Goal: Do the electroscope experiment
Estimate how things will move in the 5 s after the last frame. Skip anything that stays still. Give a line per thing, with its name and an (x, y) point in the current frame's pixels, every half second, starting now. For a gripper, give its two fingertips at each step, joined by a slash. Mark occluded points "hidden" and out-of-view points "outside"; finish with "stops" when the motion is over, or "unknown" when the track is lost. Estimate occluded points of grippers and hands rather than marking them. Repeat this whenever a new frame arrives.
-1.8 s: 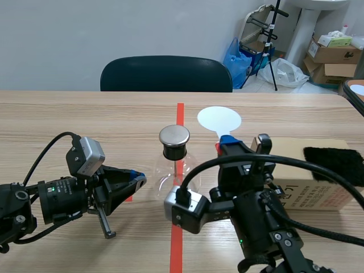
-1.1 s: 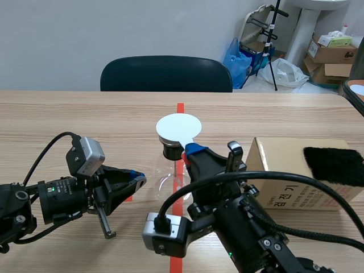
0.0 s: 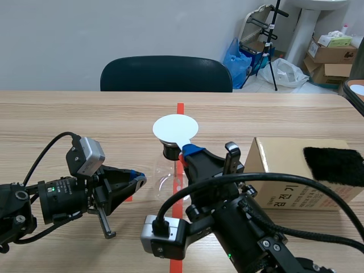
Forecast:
white paddle with red-taped handle: (179, 137) (206, 130) (254, 126) (253, 127) (211, 129) (186, 136) (176, 138) (177, 138) (197, 134) (232, 127) (258, 126)
robot's right gripper: (187, 155)/(187, 155) (211, 147)/(211, 147) (256, 143)/(256, 142) (254, 143)/(254, 142) (210, 148)/(210, 147) (185, 156)/(185, 155) (185, 156)/(185, 155) (185, 156)/(185, 155) (197, 151)/(197, 151) (235, 144)/(236, 143) (257, 143)/(257, 142)

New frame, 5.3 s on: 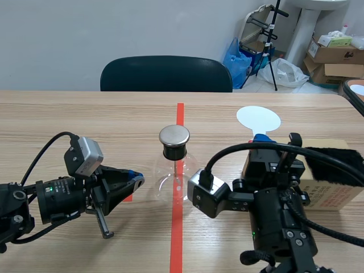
white paddle with red-taped handle: (258, 126) (258, 126) (258, 126) (258, 126) (258, 126) (258, 126) (258, 126) (258, 126) (262, 126) (277, 127) (296, 135)
robot's left gripper: (143, 178)/(143, 178) (143, 178)/(143, 178) (143, 178)/(143, 178) (143, 178)/(143, 178) (143, 178)/(143, 178) (143, 178)/(143, 178) (143, 178)/(143, 178) (143, 178)/(143, 178) (143, 178)/(143, 178) (143, 178)/(143, 178) (109, 200)/(109, 200)
robot's right gripper: (257, 143)/(257, 142) (257, 143)/(257, 142) (257, 143)/(257, 142) (257, 143)/(257, 142) (257, 143)/(257, 142) (257, 143)/(257, 142) (257, 143)/(257, 142) (257, 143)/(257, 142) (257, 143)/(257, 142) (279, 144)/(279, 143) (311, 147)/(311, 146)

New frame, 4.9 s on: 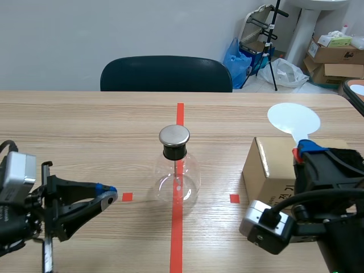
white paddle with red-taped handle: (295, 129) (301, 160) (294, 164) (290, 170) stops
robot's left gripper: (115, 193)/(115, 193) (66, 209)/(66, 209) (33, 197)/(33, 197) (31, 152)/(24, 245) (31, 153)/(24, 246) (31, 153)/(24, 246) (31, 153)/(24, 246) (29, 150)/(23, 240) (29, 150)/(23, 240) (28, 146)/(23, 235) (28, 146)/(23, 235)
robot's right gripper: (302, 149)/(303, 148) (309, 178)/(310, 177) (299, 186)/(300, 185) (296, 189)/(296, 188) (295, 188)/(295, 188) (295, 191)/(299, 185) (284, 206)/(306, 167) (284, 206)/(306, 167) (284, 206)/(306, 167) (284, 206)/(306, 167) (281, 216)/(301, 175)

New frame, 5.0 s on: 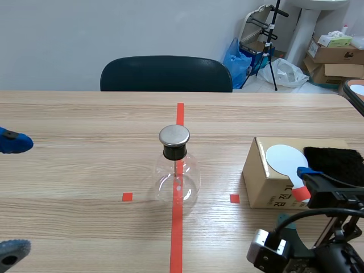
robot's left gripper: (28, 146)/(23, 235) (28, 146)/(23, 235) (28, 146)/(23, 235) (28, 146)/(23, 235) (28, 146)/(23, 235) (28, 146)/(23, 235) (28, 146)/(23, 235) (27, 144)/(25, 231) (31, 109)/(60, 162) (35, 91)/(76, 133) (46, 76)/(97, 126)
robot's right gripper: (281, 216)/(301, 175) (286, 210)/(308, 171) (287, 206)/(310, 167) (287, 206)/(310, 167) (287, 206)/(310, 167) (287, 206)/(310, 167) (287, 206)/(310, 167) (301, 250)/(332, 209) (345, 243)/outside (300, 183)/outside (277, 164)/(338, 117)

